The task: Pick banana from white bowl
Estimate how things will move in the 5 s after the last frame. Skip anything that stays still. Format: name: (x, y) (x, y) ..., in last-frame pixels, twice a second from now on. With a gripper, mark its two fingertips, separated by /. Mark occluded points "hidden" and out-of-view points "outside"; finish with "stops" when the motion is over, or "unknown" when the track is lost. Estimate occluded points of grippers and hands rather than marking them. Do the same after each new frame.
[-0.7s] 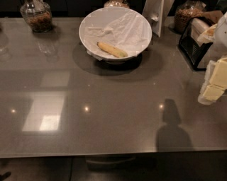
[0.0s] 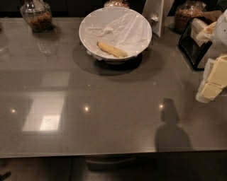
robot gripper with yellow fingers: (203, 100)/(200, 97) (180, 83)/(178, 80) (158, 65)/(156, 62) (135, 48)/(133, 44) (125, 39)/(123, 36) (120, 38)/(118, 35) (110, 41)/(109, 38) (101, 44)/(100, 41) (100, 46)/(100, 43) (103, 49)/(104, 45) (107, 52)/(108, 47)

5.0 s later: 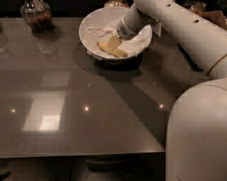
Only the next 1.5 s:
robot gripper with yellow fingers: (107, 52)/(108, 47) (109, 54)/(111, 49) (111, 55)/(114, 50) (113, 56)/(116, 51)

